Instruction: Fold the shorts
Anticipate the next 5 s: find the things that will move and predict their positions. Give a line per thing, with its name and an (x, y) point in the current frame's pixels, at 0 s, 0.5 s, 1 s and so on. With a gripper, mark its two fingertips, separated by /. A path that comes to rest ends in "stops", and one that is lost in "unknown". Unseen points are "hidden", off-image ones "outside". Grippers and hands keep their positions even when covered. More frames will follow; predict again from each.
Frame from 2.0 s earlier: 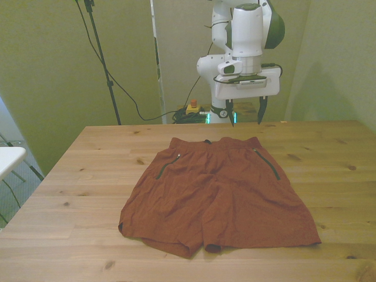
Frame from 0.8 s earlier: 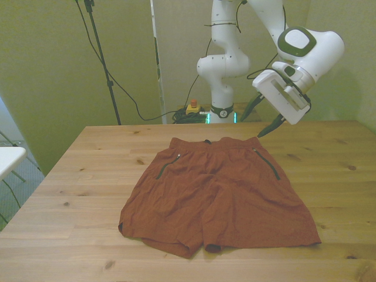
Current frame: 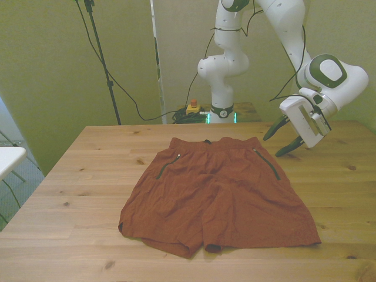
rust-orange shorts: (216, 197) (216, 197) (216, 197) (216, 197) (216, 197) (216, 197) (217, 196) (214, 195) (211, 194) (207, 192) (204, 191)
gripper: (267, 139)/(278, 153) (252, 135)/(262, 151) (242, 135)/(252, 151) (246, 142)/(255, 153) (253, 147)/(257, 151) (255, 149)/(255, 149) (255, 141)/(255, 141) (231, 128)/(231, 128) (217, 129)/(217, 129) (211, 126)/(211, 126) (212, 120)/(212, 120)

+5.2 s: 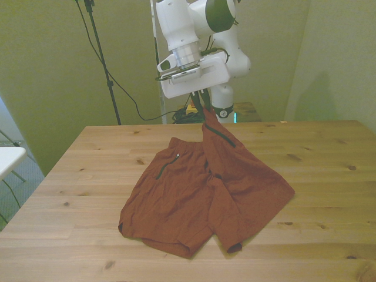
rust-orange shorts: (202, 190) (195, 190) (192, 192) (189, 193) stops
gripper: (206, 119)/(206, 119) (182, 127)/(182, 127) (171, 138)/(171, 138) (164, 147)/(166, 147) (155, 141)/(165, 143) (170, 115)/(193, 123) (214, 129)/(230, 142) (223, 138)/(233, 150) (221, 151)/(231, 161) (220, 158)/(230, 166) (219, 163)/(225, 168)

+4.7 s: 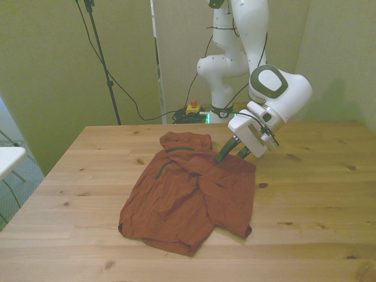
rust-orange shorts: (189, 193) (189, 193) (188, 192) (186, 192) (176, 195) (175, 196) stops
gripper: (218, 161)/(227, 168) (220, 165)/(223, 167) (219, 166)/(219, 166) (194, 148)/(194, 148) (159, 149)/(159, 149) (154, 166)/(154, 166) (136, 178)/(136, 178) (165, 191)/(165, 191) (143, 184)/(143, 184) (132, 185)/(137, 182) (126, 190)/(143, 182)

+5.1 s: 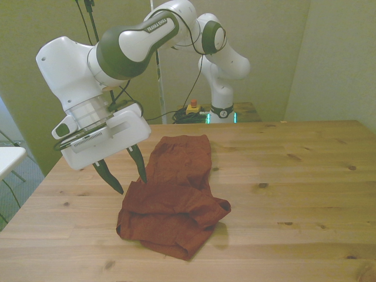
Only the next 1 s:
gripper: (124, 190)/(142, 183) (103, 178)/(133, 174) (157, 119)/(190, 126)

